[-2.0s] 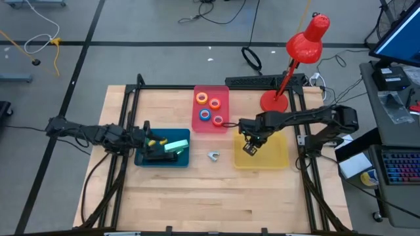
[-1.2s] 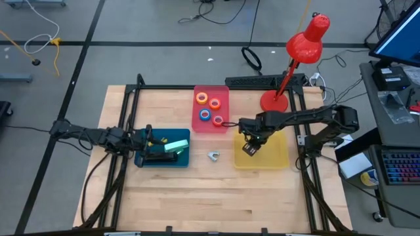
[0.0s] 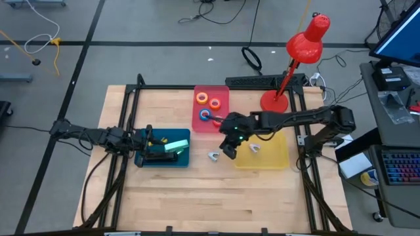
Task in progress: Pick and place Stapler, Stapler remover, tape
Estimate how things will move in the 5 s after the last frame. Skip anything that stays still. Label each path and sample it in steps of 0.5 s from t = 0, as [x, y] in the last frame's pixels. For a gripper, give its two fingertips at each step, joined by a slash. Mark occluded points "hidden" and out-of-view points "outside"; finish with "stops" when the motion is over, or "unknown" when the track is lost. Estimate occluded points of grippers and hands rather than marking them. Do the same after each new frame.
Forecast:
robot's right gripper: [220, 149]/[220, 149] [211, 148]/[211, 148] [211, 147]/[212, 145] [215, 150]/[216, 145] [215, 152]/[216, 147] [214, 153]/[216, 148] [214, 153]/[215, 149] [216, 152]/[216, 151] [230, 147]/[230, 146] [272, 147]/[272, 146] [274, 152]/[278, 149]

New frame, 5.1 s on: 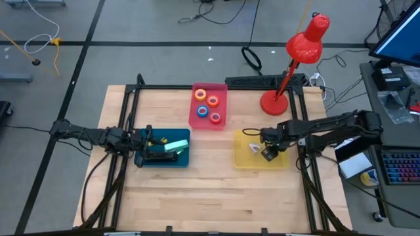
robot's right gripper: [273, 153]/[278, 149] [270, 149]/[276, 146] [271, 138]/[275, 135] [271, 129]/[274, 124] [268, 136]/[270, 131] [264, 133]/[266, 128] [261, 137]/[262, 131] [261, 136]/[262, 130] [263, 132]/[263, 126] stops

